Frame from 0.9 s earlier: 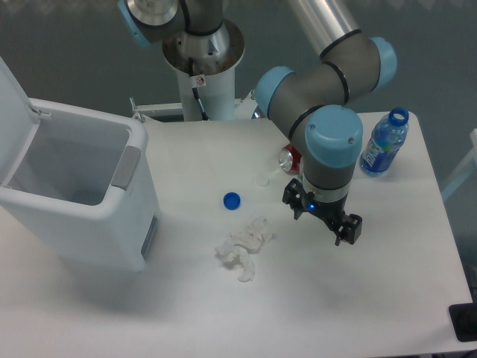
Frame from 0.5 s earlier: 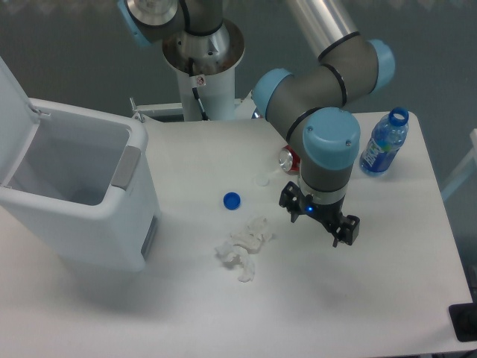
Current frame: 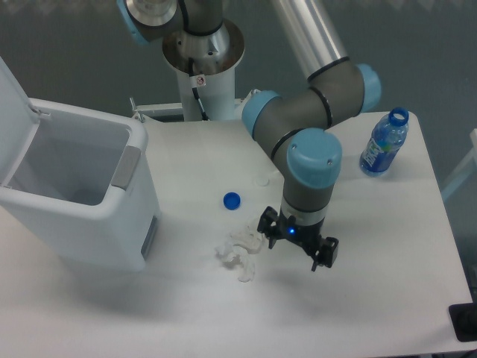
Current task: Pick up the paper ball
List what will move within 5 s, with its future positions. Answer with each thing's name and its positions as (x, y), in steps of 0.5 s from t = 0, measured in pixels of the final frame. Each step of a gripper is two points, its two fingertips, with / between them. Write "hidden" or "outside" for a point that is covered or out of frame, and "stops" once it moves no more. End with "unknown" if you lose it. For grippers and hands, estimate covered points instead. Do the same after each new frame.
crumpled white paper ball: (236, 260) (236, 260) (236, 260) (236, 261) (243, 266) (248, 271) (249, 272) (251, 273) (252, 274) (255, 277) (279, 275)
gripper: (314, 266)/(274, 246) (288, 278)/(252, 255) (253, 262)/(219, 238) (245, 260)/(215, 238) (241, 257)/(225, 246) (237, 259)/(237, 259) (240, 261)/(240, 261) (249, 267)/(227, 254) (246, 265)/(232, 256) (241, 261)/(241, 261) (267, 259)/(267, 259)

